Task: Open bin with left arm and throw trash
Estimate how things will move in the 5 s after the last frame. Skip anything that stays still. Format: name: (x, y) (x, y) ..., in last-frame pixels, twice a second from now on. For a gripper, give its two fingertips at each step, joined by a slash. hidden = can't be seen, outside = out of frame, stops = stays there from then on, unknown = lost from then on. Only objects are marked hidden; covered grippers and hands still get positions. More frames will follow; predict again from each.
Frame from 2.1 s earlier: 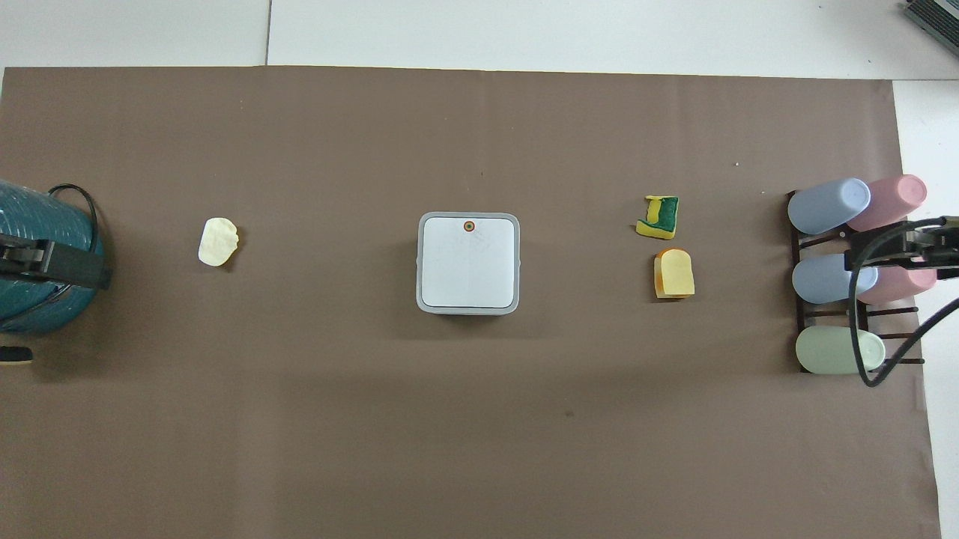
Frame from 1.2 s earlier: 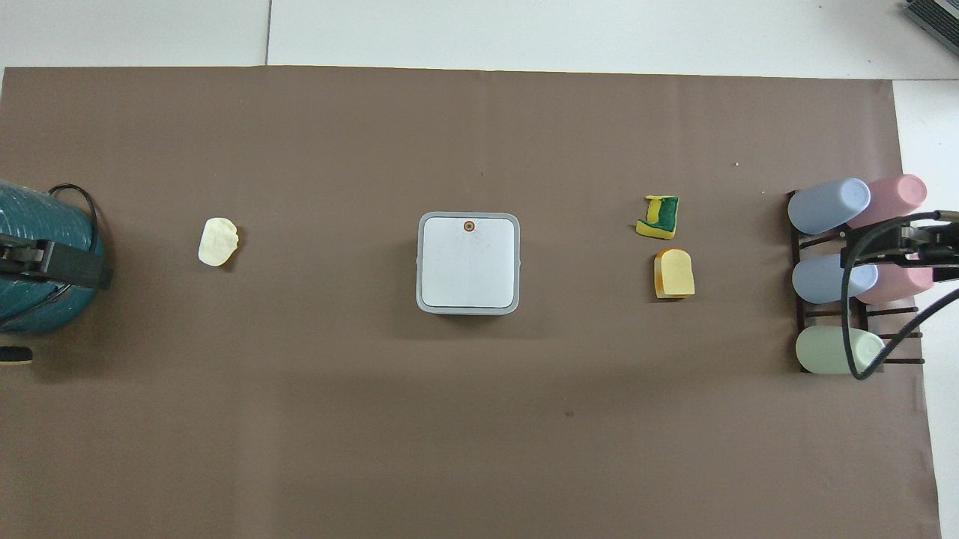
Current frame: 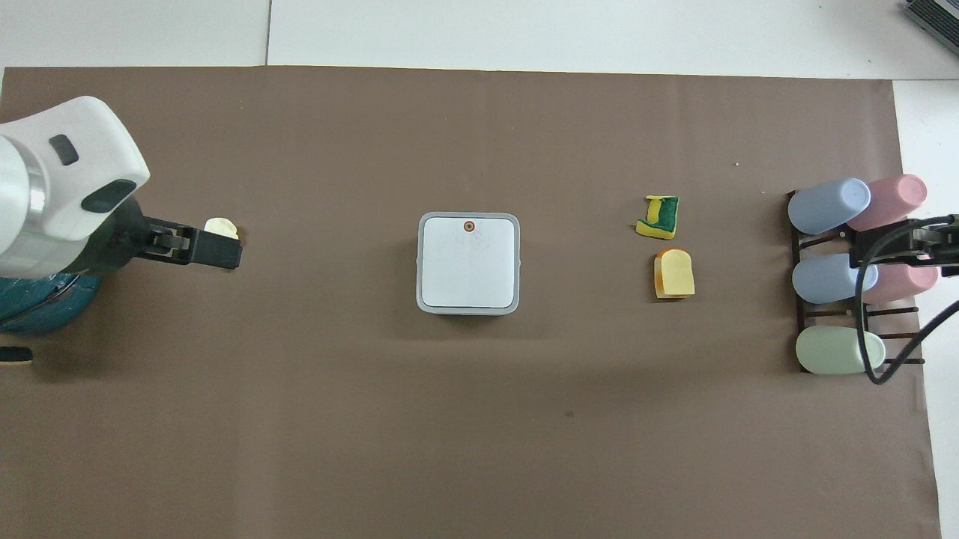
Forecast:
white bin lid: (469, 262) (469, 262) (469, 262) (469, 262) (469, 262) (469, 264) (469, 282) (469, 295) stops
green and yellow sponge scrap: (658, 217) (658, 217) (658, 217) (658, 217) (658, 217) (658, 217) (658, 217) (657, 216) (626, 212) (528, 220) (470, 242)
robot's left gripper: (226, 254)/(148, 241) (359, 255)/(286, 246) (443, 233)/(383, 228) (466, 232)/(438, 229) (474, 235)/(474, 235) (471, 238)/(470, 238) (418, 277)/(417, 277) (356, 267)/(304, 261) (301, 248)/(242, 239) (258, 250)/(202, 239) (238, 245)/(185, 232)
robot's right gripper: (945, 266)/(858, 258) (881, 204)/(803, 202) (767, 158)/(705, 161) (707, 164)/(653, 168) (679, 186)/(630, 191) (682, 197)/(633, 201) (687, 206)/(642, 209) (667, 212)/(650, 211) (644, 199)/(642, 198) (528, 214)/(525, 212) (478, 235)/(476, 233)

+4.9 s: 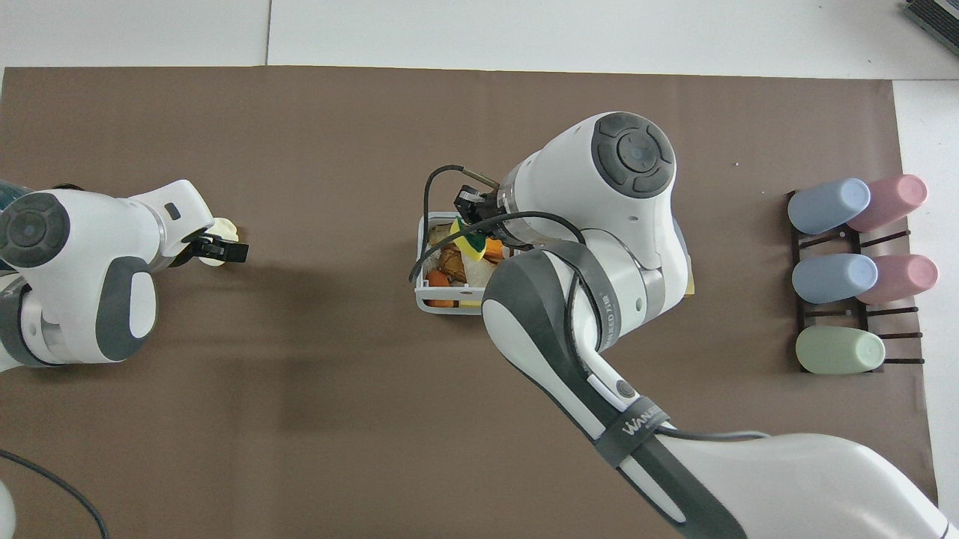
green and yellow sponge scrap: (470, 240) (468, 248) (469, 246) (468, 243) (468, 243) (468, 243) (468, 243) (468, 243) (468, 245) (446, 248) (442, 249)
cream-white scrap: (219, 241) (219, 241) (220, 241) (227, 239) (260, 231) (331, 225) (419, 235) (462, 264) (473, 281) stops
yellow bread piece: (674, 274) (674, 274) hidden (674, 274) (674, 274) (674, 274) (674, 274) (674, 274) (679, 271) (657, 251) (549, 232)
robot's left gripper: (238, 247)/(184, 235) (238, 246)/(189, 234) (227, 243)/(210, 238) (224, 244)/(218, 242) (255, 234)/(248, 232) (337, 227)/(330, 224) (423, 235)/(416, 232) (467, 259)/(460, 255) (490, 283)/(449, 258) (457, 277)/(402, 243) (318, 255)/(254, 225)
robot's right gripper: (483, 232)/(480, 231) (492, 243)/(463, 226) (515, 236)/(463, 204) (655, 209)/(598, 195) (690, 264)/(637, 263) (696, 270)/(646, 276) (704, 263)/(654, 270) (686, 268)/(662, 271) (676, 269)/(672, 270) (660, 241)/(656, 241) (557, 215)/(552, 213)

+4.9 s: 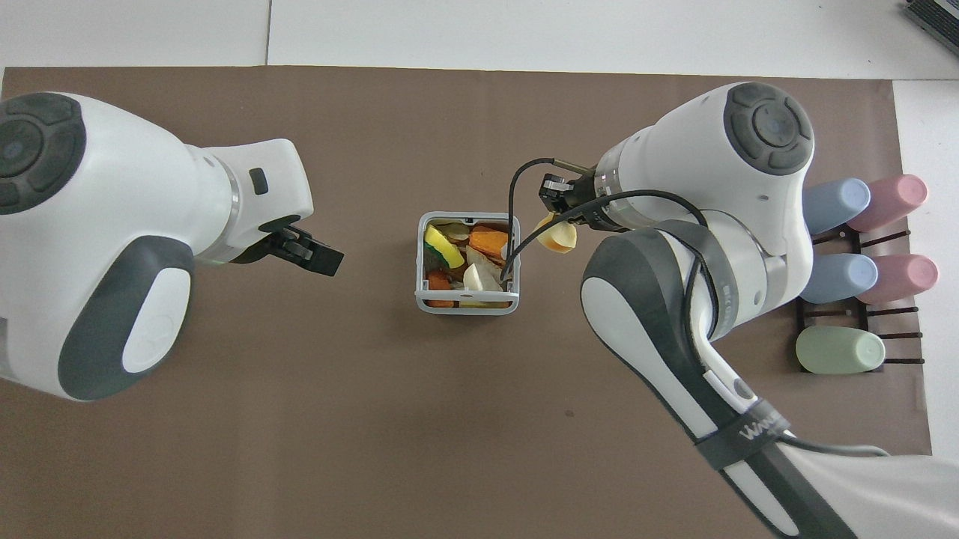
yellow bread piece: (557, 232) (474, 234) (466, 248) (465, 252) stops
robot's left gripper: (328, 255)/(264, 224) (243, 263)/(170, 250) (171, 265)/(91, 262) (110, 261)/(23, 264) (90, 264)/(3, 267) (80, 265)/outside (31, 270)/outside (27, 256)/outside (40, 258)/outside (54, 273)/outside (53, 279)/outside
robot's right gripper: (566, 218)/(561, 216) (485, 216)/(481, 214) (482, 240)/(470, 233) (496, 253)/(463, 235) (510, 260)/(458, 232) (530, 241)/(475, 216) (521, 247)/(469, 224) (500, 249)/(478, 240) (528, 238)/(491, 222) (686, 185)/(621, 168) (848, 200)/(767, 184)

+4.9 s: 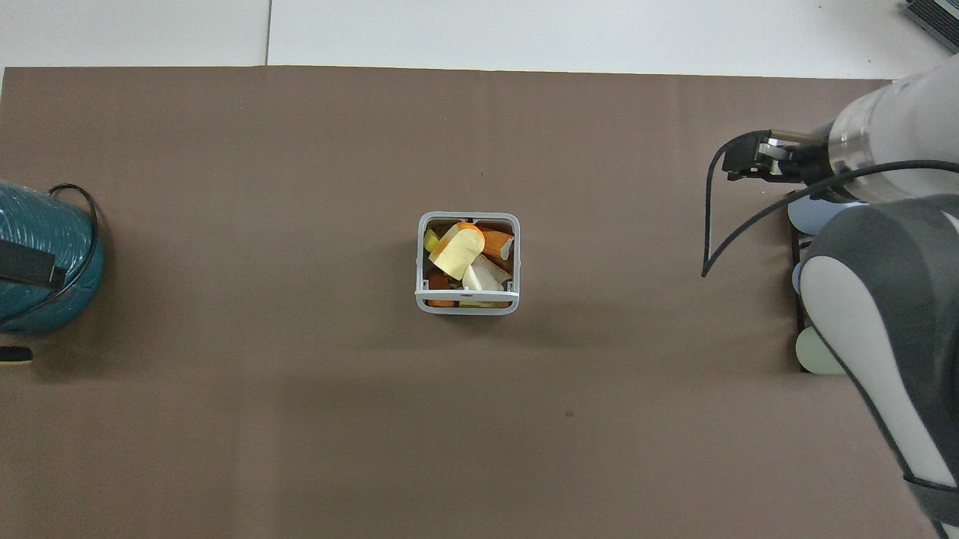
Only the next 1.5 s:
robot's right gripper: (813, 189)/(736, 173) outside/(883, 231) outside/(872, 240) (946, 267)/(859, 254)

